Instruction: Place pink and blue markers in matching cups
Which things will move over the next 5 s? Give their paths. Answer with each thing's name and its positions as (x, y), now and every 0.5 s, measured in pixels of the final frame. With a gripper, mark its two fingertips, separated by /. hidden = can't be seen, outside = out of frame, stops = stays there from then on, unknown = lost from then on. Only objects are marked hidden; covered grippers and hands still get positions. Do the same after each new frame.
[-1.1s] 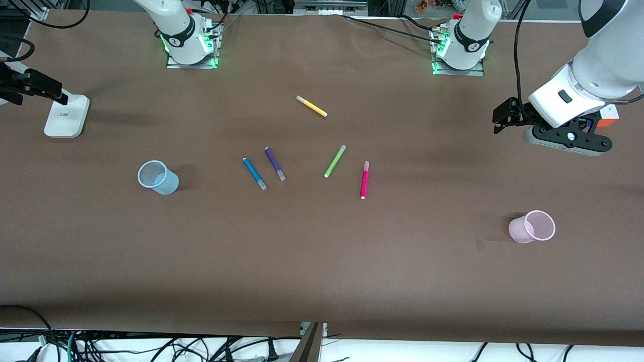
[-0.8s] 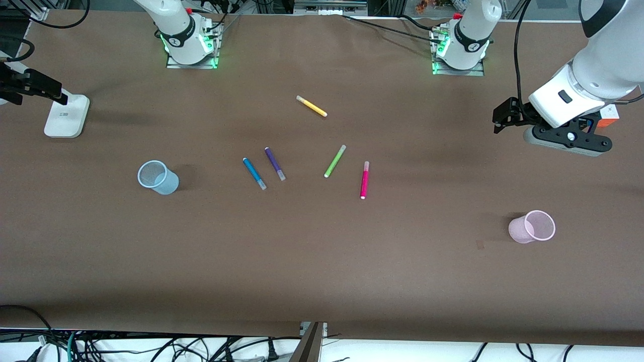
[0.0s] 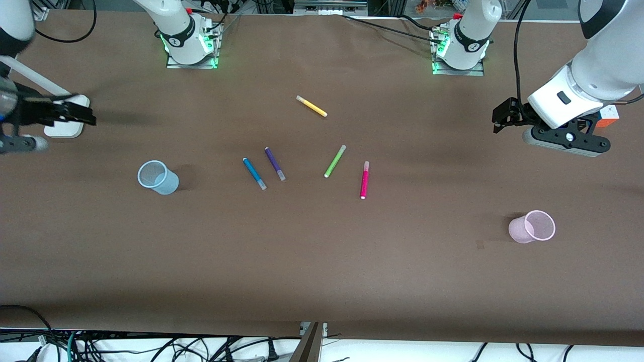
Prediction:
blue marker: (255, 173) (255, 173) (255, 173) hidden hidden hidden hidden hidden (147, 174) (151, 176) (155, 178)
pink marker: (364, 180) (364, 180) (364, 180) (364, 180) hidden hidden hidden hidden hidden hidden (525, 219)
robot's left gripper: (496, 129)/(536, 138) (458, 150)/(492, 160) (407, 172)/(436, 178) (368, 176)/(395, 180) (353, 178)/(379, 182) (352, 180)/(373, 183) (353, 182)/(368, 185) (358, 184)/(363, 185) (394, 181)/(399, 183) (480, 194)/(486, 197) (527, 217)/(532, 221)
robot's right gripper: (54, 122)/(92, 121) (139, 171)/(173, 163) (210, 186)/(238, 174) (240, 190)/(264, 177) (240, 191)/(264, 178) (248, 191)/(262, 183) (250, 192)/(254, 190) (191, 185)/(195, 180) (162, 178)/(162, 172) (162, 175)/(161, 170) (158, 181)/(154, 163)

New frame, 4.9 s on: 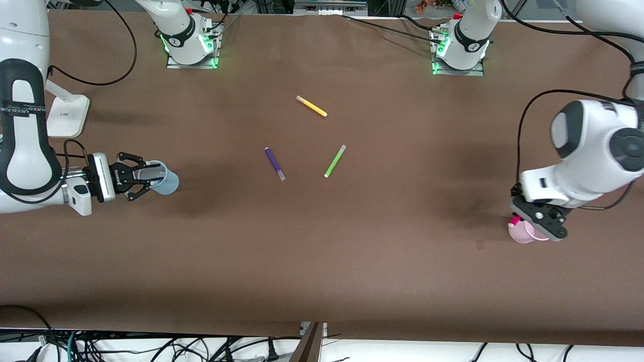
pink marker: (518, 217) (542, 225) (541, 226) (539, 227) (533, 226) stops
robot's left gripper: (516, 213)/(522, 217) (536, 224)/(541, 229) (534, 227)/(538, 233) (531, 228)/(534, 233) (529, 221)/(540, 238) (532, 208)/(554, 235) (512, 157)/(544, 173) (480, 123)/(519, 130) (470, 120)/(509, 126) (479, 120)/(519, 129) (485, 120)/(525, 128)
robot's right gripper: (162, 177)/(159, 166) (135, 184)/(135, 155) (104, 177)/(123, 156) (91, 165)/(123, 157) (36, 120)/(79, 116) (11, 92)/(56, 90) (28, 91)/(72, 92) stops

